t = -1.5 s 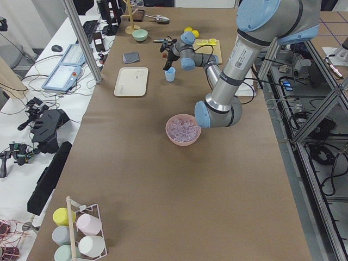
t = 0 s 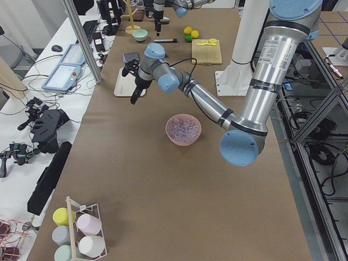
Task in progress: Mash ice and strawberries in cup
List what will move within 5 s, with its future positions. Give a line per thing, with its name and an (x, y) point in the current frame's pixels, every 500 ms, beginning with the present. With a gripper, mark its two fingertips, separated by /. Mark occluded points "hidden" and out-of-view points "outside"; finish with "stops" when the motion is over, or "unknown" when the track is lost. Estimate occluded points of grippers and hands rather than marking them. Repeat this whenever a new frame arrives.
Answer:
small red strawberry: (165, 55) (165, 55) (165, 55) (164, 54) (161, 51) (158, 48) (159, 51) (163, 58) (166, 64) hidden hidden
robot's left gripper: (133, 105)/(139, 94) (132, 117)/(140, 106) (133, 117)/(141, 106) (133, 117)/(141, 105) (134, 118)/(141, 106) (133, 118)/(141, 106) (130, 124)/(137, 112) (129, 135)/(136, 122) (129, 140)/(136, 126) stops
robot's right gripper: (158, 37)/(156, 32) (161, 50)/(159, 45) (164, 55)/(161, 50) (166, 57)/(163, 52) (165, 57)/(164, 54) (162, 54)/(161, 52) (155, 48)/(155, 47) (161, 59)/(160, 57) (168, 67)/(167, 65) (170, 69)/(169, 67) (169, 65)/(165, 61)

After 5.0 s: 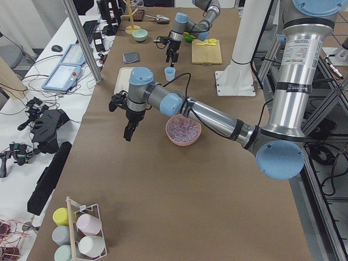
steel muddler with black tip: (165, 41) (165, 41) (165, 41) (165, 41) (165, 41) (165, 41) (164, 40) (161, 38) (157, 37) (152, 34) (148, 31)
robot's left gripper: (128, 141)/(135, 127) (123, 146)/(131, 132) (121, 154)/(129, 139) (129, 161)/(135, 145) (129, 162)/(135, 145) (127, 160)/(134, 143) (126, 159)/(132, 142) (125, 157)/(131, 141) (124, 157)/(131, 141) (125, 158)/(131, 142) (126, 163)/(132, 146)
robot's right gripper: (170, 66)/(166, 61) (159, 47)/(158, 42) (157, 34)/(158, 29) (160, 32)/(161, 27) (158, 38)/(159, 32) (159, 42)/(160, 37) (160, 44)/(160, 38) (160, 43)/(160, 40) (154, 40)/(154, 38) (142, 34)/(142, 32) (140, 31)/(139, 30)

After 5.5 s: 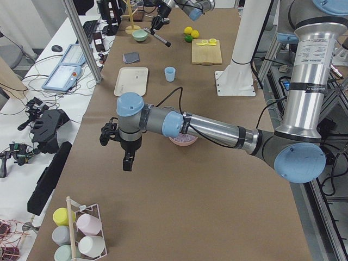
steel muddler with black tip: (157, 37) (159, 43) (160, 48) (161, 50) (162, 52) (163, 57) (164, 60) (165, 62) (165, 62) (164, 59) (163, 57)
robot's left gripper: (129, 170)/(134, 152) (132, 174)/(137, 156) (133, 176)/(137, 158) (131, 182)/(135, 164) (129, 184)/(134, 166) stops
robot's right gripper: (150, 35)/(149, 34) (156, 42)/(155, 41) (156, 43)/(154, 42) (158, 42)/(156, 41) (158, 48)/(156, 47) (159, 52)/(157, 51) (161, 56)/(159, 55) (162, 59)/(160, 58) (160, 54)/(158, 53) (155, 47)/(153, 46) (158, 52)/(157, 50)

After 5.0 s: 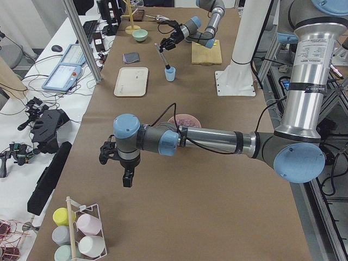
steel muddler with black tip: (163, 57) (164, 61) (163, 60) (159, 52) (155, 44) (154, 37) (153, 30) (156, 30) (161, 35) (163, 38) (164, 40)
robot's left gripper: (130, 185)/(134, 167) (130, 185)/(134, 167) (130, 185)/(134, 167) (129, 185)/(134, 166) (128, 182)/(133, 164) (125, 175)/(131, 157) (121, 171)/(127, 154) (120, 170)/(127, 153) stops
robot's right gripper: (158, 51)/(156, 50) (159, 56)/(157, 55) (160, 59)/(158, 58) (157, 51)/(155, 50) (149, 40)/(147, 38) (138, 36)/(137, 34) (142, 27)/(142, 26) (150, 32)/(151, 31) (156, 37)/(156, 36) (159, 40)/(159, 39) (160, 41)/(160, 39)

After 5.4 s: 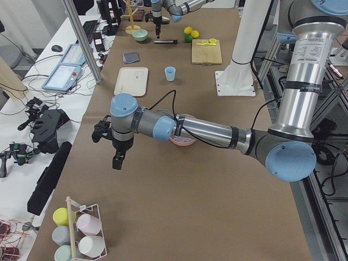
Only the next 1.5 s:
robot's left gripper: (119, 168)/(126, 151) (118, 168)/(125, 151) (123, 173)/(129, 156) (131, 185)/(134, 166)
robot's right gripper: (158, 39)/(159, 33) (156, 18)/(156, 12) (167, 4)/outside (173, 1)/outside

